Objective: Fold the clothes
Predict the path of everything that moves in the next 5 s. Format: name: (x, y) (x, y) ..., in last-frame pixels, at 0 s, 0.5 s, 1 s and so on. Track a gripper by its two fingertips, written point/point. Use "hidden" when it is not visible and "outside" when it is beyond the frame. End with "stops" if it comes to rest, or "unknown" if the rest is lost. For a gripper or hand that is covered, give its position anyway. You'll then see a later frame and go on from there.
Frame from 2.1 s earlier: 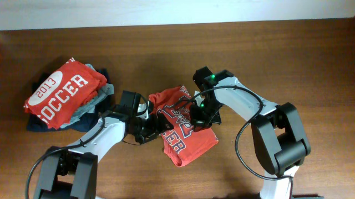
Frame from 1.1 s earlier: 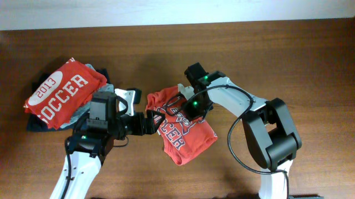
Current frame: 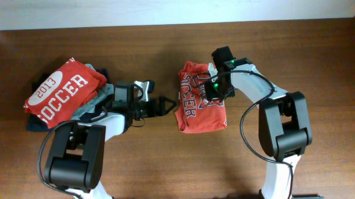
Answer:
red Boyd Soccer T-shirt: (202, 98) (202, 106) (201, 109) (201, 110) (202, 111) (202, 111) (202, 111) (203, 111) (203, 110) (203, 109) (196, 106)
robot's left gripper: (160, 106)/(174, 104) (162, 112)/(176, 107) (176, 110)/(190, 105) (179, 111)/(190, 104) (179, 111)/(191, 104) (179, 111)/(191, 104) (179, 111)/(191, 104) (185, 112)/(198, 106) (190, 111)/(194, 110) (195, 110)/(201, 109) (194, 109)/(195, 109)
robot's right gripper: (211, 99)/(211, 99) (210, 107)/(211, 107) (209, 109)/(209, 109) (210, 111)/(210, 110) (235, 93)/(236, 93) (227, 105)/(227, 106) (221, 107)/(222, 107) (222, 108)/(222, 108) stops

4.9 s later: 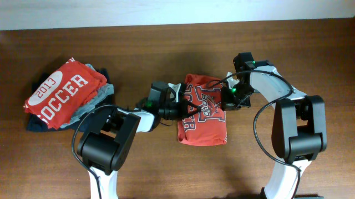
red Boyd Soccer T-shirt: (203, 110) (170, 90) (119, 72) (75, 76) (50, 84) (57, 100) (60, 105) (60, 110) (61, 109) (62, 106) (60, 108)
robot's left gripper: (196, 110)/(197, 110) (170, 83)/(172, 82) (118, 65)/(120, 63) (70, 65)/(72, 62) (42, 70)/(42, 67) (56, 92)/(56, 88) (64, 114)/(68, 96) (52, 106)/(52, 104) (58, 94)/(58, 94) (65, 90)/(65, 90) (44, 72)/(56, 68)
robot's right gripper: (223, 109)/(223, 109) (235, 96)/(235, 96) (236, 94)/(237, 94) (237, 95)/(237, 95) (238, 99)/(238, 99) (238, 100)/(238, 100) stops

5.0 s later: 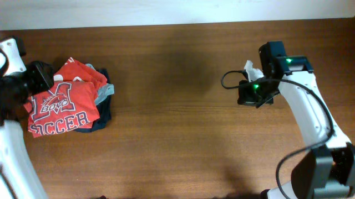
robot's left gripper: (44, 72)/(56, 68) (46, 114)/(87, 111) (42, 118)/(84, 115) (42, 118)/(84, 115) (41, 119)/(84, 115) (41, 119)/(84, 115) (41, 119)/(84, 115) (41, 119)/(84, 115) (46, 117)/(88, 115) (59, 112)/(102, 118) (86, 131)/(119, 136)
robot's right gripper: (239, 102)/(239, 102) (246, 83)/(266, 78) (245, 90)/(276, 81) (249, 97)/(281, 87) (259, 123)/(294, 115) (244, 137)/(272, 132) (241, 135)/(268, 131) stops

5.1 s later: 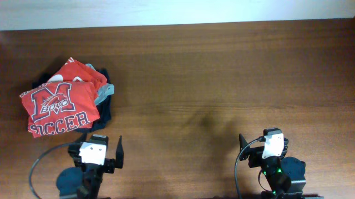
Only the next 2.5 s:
robot's left gripper: (89, 132)/(121, 138) (98, 130)/(127, 136) stops

